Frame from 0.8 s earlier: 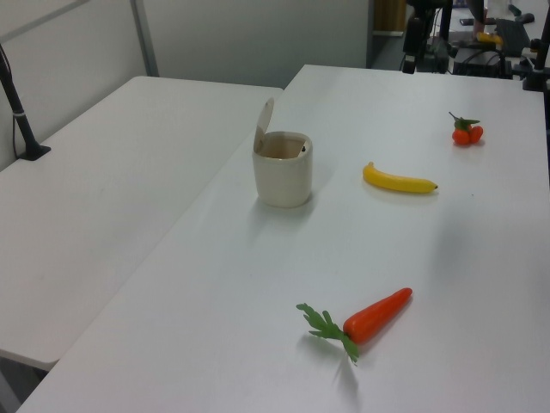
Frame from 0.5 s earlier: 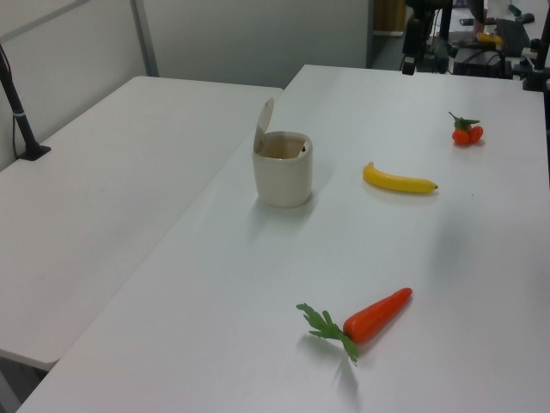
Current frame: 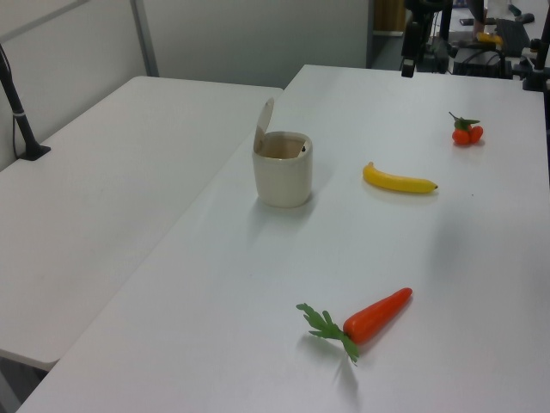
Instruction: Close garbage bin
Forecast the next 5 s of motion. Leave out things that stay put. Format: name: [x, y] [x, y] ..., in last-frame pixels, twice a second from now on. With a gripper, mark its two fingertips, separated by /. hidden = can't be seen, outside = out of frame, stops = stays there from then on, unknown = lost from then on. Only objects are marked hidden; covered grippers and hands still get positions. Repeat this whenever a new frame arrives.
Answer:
gripper: [416, 62]/[406, 77] [407, 69]/[399, 79] [393, 77]/[393, 77] [370, 86]/[370, 86] [329, 78]/[329, 78] [294, 71]/[294, 71] [268, 78]/[268, 78] [259, 95]/[259, 95] [259, 98]/[259, 98] [262, 102]/[262, 102] [274, 115]/[274, 115]

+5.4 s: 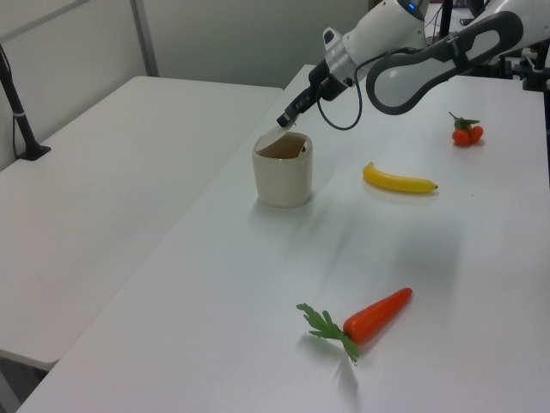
beige garbage bin lid: [274, 134] [279, 142] [281, 144] stops
gripper: [280, 123]/[280, 123] [288, 136]/[288, 136] [293, 144]/[293, 144] [294, 146]/[294, 146] [294, 145]/[294, 145] [304, 127]/[303, 127] [350, 99]/[347, 102] [400, 68]/[391, 76] [437, 54]/[429, 62] [420, 60]/[408, 74] [404, 68]/[393, 82]

